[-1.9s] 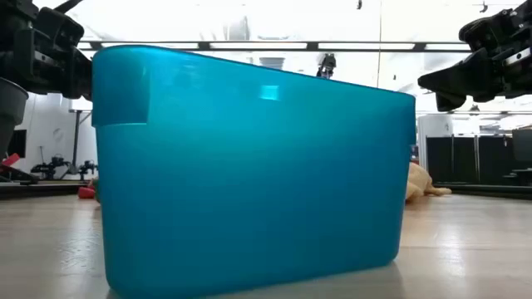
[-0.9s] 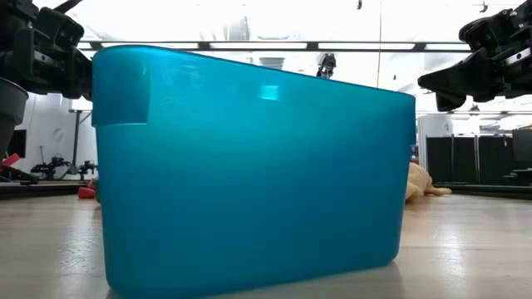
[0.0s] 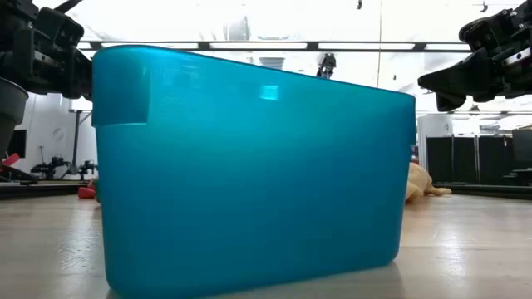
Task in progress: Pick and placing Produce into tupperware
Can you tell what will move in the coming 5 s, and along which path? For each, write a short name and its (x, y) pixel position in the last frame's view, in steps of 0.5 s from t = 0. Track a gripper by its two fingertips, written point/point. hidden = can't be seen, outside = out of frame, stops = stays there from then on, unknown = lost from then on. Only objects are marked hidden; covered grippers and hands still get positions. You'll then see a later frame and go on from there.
robot's left gripper: (131, 76)/(130, 75) (131, 76)/(130, 75) (131, 76)/(130, 75) (131, 76)/(130, 75) (131, 76)/(130, 75) (131, 76)/(130, 75) (131, 70)/(130, 70) (130, 21)/(129, 20) (134, 20)/(132, 18) (134, 17)/(131, 13) (140, 26)/(137, 23)
robot's right gripper: (385, 76)/(385, 76) (385, 76)/(385, 76) (386, 77)/(386, 77) (386, 77)/(386, 77) (385, 76)/(385, 76) (386, 76)/(386, 76) (385, 70)/(385, 70) (391, 2)/(387, 7) outside (453, 19)/(437, 40) outside/(516, 61)

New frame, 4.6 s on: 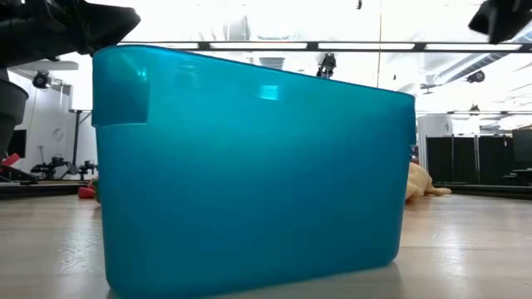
robot's right gripper: (464, 20)/(447, 41) outside outside outside/(525, 98) outside/(526, 119) outside outside outside outside/(529, 163) (443, 83)/(432, 83) (359, 10)/(355, 24)

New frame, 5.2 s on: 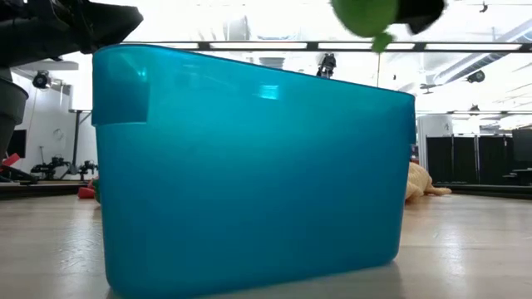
green toy produce: (366, 7) (298, 20) (258, 27) hidden hidden hidden hidden hidden hidden hidden hidden
robot's right gripper: (319, 8)/(316, 24) (258, 4)/(256, 27) (210, 48)/(212, 67) (196, 122)/(199, 125) (197, 122)/(200, 124) (190, 110)/(198, 108) (268, 33)/(266, 41) (412, 63)/(403, 74) (478, 123)/(459, 136) (506, 184)/(479, 182) (517, 185)/(488, 182)

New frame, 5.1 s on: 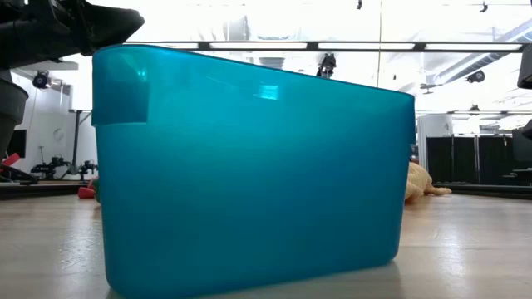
red toy produce: hidden hidden hidden (515, 102) (493, 58) (458, 40) (424, 31) (390, 27) (356, 30) (335, 33) (316, 34)
robot's right gripper: (516, 185)/(489, 183) (513, 185)/(499, 184) (494, 167)/(483, 166) (453, 109)/(442, 111) (424, 55)/(413, 61) (402, 47)/(392, 53) (374, 34)/(366, 39) (344, 36)/(339, 40) (320, 37)/(316, 40) (301, 43)/(298, 46) (288, 39)/(284, 42)

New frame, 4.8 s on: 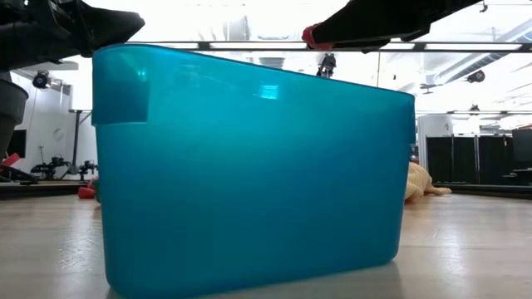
red toy produce: (322, 36) (306, 32) (291, 17) hidden hidden hidden hidden hidden hidden hidden hidden
robot's right gripper: (293, 41)/(290, 44) (280, 37)/(277, 40) (267, 20)/(265, 25) outside outside (230, 71)/(227, 73) (234, 93)/(231, 93) (242, 100)/(237, 98) (260, 88)/(252, 87) (251, 67)/(243, 67) (241, 94)/(233, 94)

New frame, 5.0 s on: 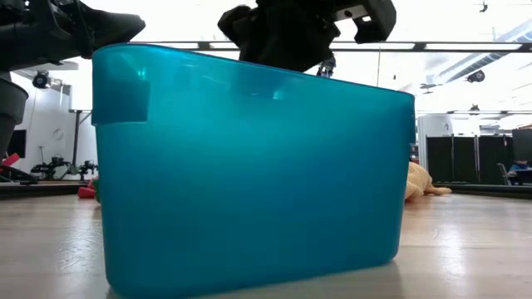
robot's right gripper: (241, 94)/(233, 94) (244, 129)/(235, 127) (237, 130)/(228, 128) (237, 132)/(228, 130) (240, 133)/(227, 130) (229, 105)/(218, 105) (241, 63)/(231, 66) (264, 22)/(255, 28) (292, 25)/(284, 32) (322, 25)/(312, 33) (357, 12)/(345, 20)

